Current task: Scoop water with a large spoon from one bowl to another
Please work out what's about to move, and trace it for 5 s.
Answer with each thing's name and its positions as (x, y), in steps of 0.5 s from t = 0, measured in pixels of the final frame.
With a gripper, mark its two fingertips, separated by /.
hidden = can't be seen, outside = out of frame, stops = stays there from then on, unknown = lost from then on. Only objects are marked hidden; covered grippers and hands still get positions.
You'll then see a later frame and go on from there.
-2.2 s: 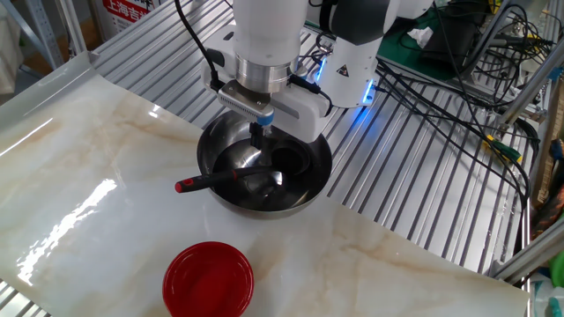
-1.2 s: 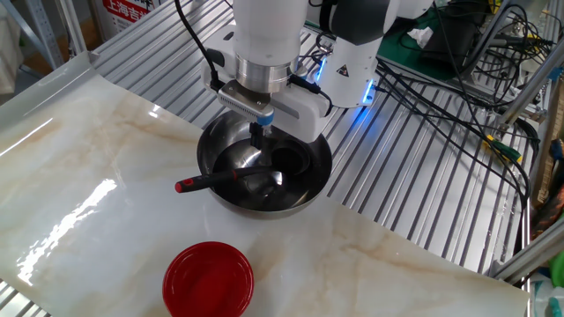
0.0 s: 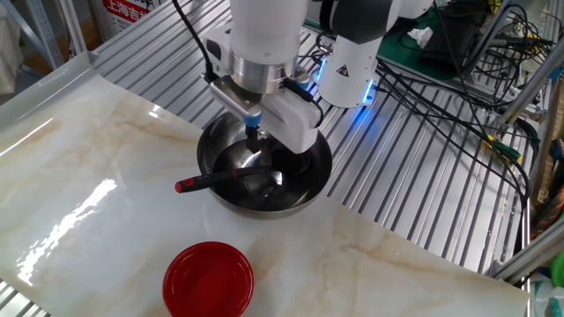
gripper: (253, 150)/(253, 150) (241, 148)/(241, 148) (228, 147)/(228, 147) (227, 147)/(227, 147) (227, 148)/(227, 148) (227, 148)/(227, 148) (227, 148)/(227, 148) (227, 150)/(227, 150) (228, 152)/(228, 152) (227, 157)/(227, 157) (224, 164)/(224, 164)

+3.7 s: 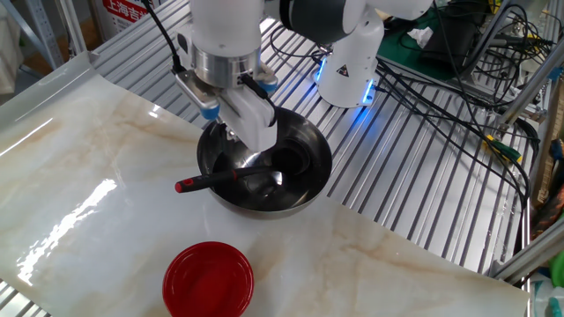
gripper: (227, 151)/(227, 151) (228, 153)/(228, 153) (227, 158)/(227, 158) (224, 165)/(224, 165) (225, 166)/(225, 166) (225, 166)/(225, 166) (225, 166)/(225, 166) (225, 166)/(225, 166) (212, 157)/(236, 185) (211, 163)/(236, 190) (211, 166)/(235, 192)

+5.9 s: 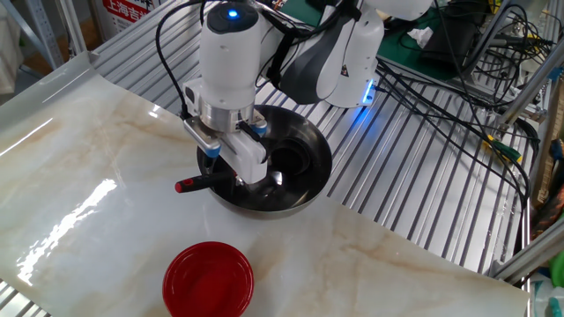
black ladle with red accents: (244, 170) (244, 170) (244, 170) (244, 170) (243, 169) (242, 169) (242, 169) (242, 169) (241, 164) (239, 158) (238, 159)
gripper: (211, 169)/(235, 195) (210, 171)/(234, 197) (210, 171)/(235, 197) (210, 171)/(235, 197) (210, 171)/(235, 197) (210, 171)/(235, 197) (210, 171)/(235, 197) (219, 181)/(224, 186) (217, 171)/(223, 177) (216, 165)/(222, 171) (212, 164)/(218, 171)

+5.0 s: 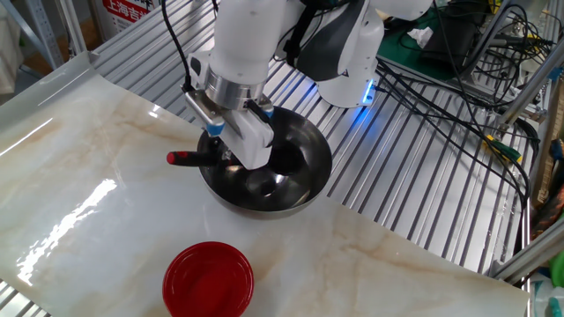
black ladle with red accents: (238, 159) (233, 160) (229, 159) (222, 158) (213, 157) (203, 157) (195, 158) (192, 159) stops
gripper: (212, 164)/(218, 171) (206, 162)/(211, 169) (204, 162)/(209, 169) (192, 158)/(197, 165) (181, 157)/(185, 164) (171, 158)/(175, 166) (158, 158)/(162, 167) stops

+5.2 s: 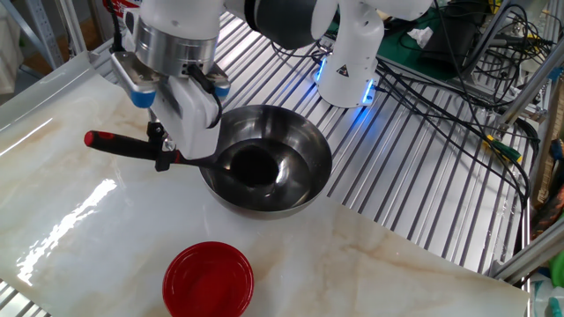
black ladle with red accents: (187, 158) (185, 158) (185, 158) (184, 157) (178, 164) (168, 176) (157, 193) (152, 211) (144, 237) (138, 247) (139, 257)
gripper: (155, 159)/(161, 167) (154, 159)/(159, 167) (154, 159)/(159, 167) (154, 159)/(159, 167) (153, 160)/(159, 168) (136, 174)/(141, 183) (125, 188)/(130, 198) (118, 210)/(122, 220) (112, 234)/(116, 245) (104, 246)/(107, 257) (102, 260)/(105, 271)

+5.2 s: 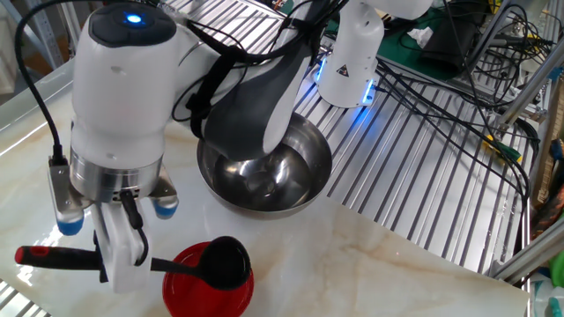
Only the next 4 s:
black ladle with red accents: (139, 262) (140, 267) (143, 273) (145, 279) stops
gripper: (103, 265)/(106, 276) (105, 268)/(108, 279) (107, 278)/(110, 289) (108, 282)/(111, 293) (110, 287)/(113, 296) (108, 289)/(110, 298) stops

